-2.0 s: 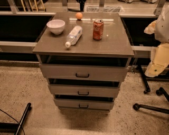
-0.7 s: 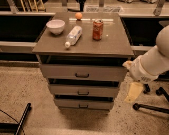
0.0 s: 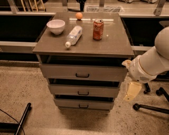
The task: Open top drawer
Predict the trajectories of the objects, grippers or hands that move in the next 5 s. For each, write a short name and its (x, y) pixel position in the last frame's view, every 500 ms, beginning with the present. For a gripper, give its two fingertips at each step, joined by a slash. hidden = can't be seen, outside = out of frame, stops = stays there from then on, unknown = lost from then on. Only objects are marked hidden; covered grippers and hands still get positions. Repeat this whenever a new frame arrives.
robot gripper with tan fingers: (123, 64)/(126, 100) (120, 65)/(125, 100) (118, 67)/(124, 100) (115, 67)/(123, 98) (110, 64)/(124, 92) (111, 64)/(122, 91) (111, 63)/(119, 90) (111, 64)/(117, 89) (111, 66)/(115, 85) (111, 66)/(116, 87) (112, 68)/(116, 87)

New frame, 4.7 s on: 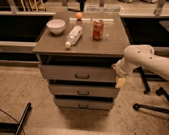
gray top drawer with black handle: (83, 69) (83, 71) (83, 72) (83, 73) (83, 73) (83, 73) (83, 76) (82, 79) (82, 79) stops
robot gripper with tan fingers: (111, 66)/(116, 87) (112, 69)/(116, 87) (112, 71)/(117, 88) (112, 72)/(119, 90) (111, 69)/(123, 94) (111, 72)/(121, 98) (109, 78)/(117, 97) (109, 84)/(113, 96) (109, 84)/(113, 95) (107, 80)/(120, 102) (107, 78)/(123, 105)

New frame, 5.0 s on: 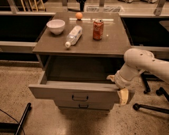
gray top drawer with black handle: (82, 80) (82, 80) (82, 82) (82, 85) (81, 88) (81, 88) (81, 88) (81, 88) (81, 88) (81, 90) (81, 92)
robot gripper with tan fingers: (107, 78)/(123, 105) (108, 85)/(123, 110) (108, 90)/(120, 112) (108, 95)/(117, 113) (108, 101)/(114, 113) (105, 94)/(113, 108) (103, 88)/(111, 101) (108, 91)/(111, 96) (109, 94)/(110, 96) (108, 88)/(113, 103) (107, 79)/(117, 109)

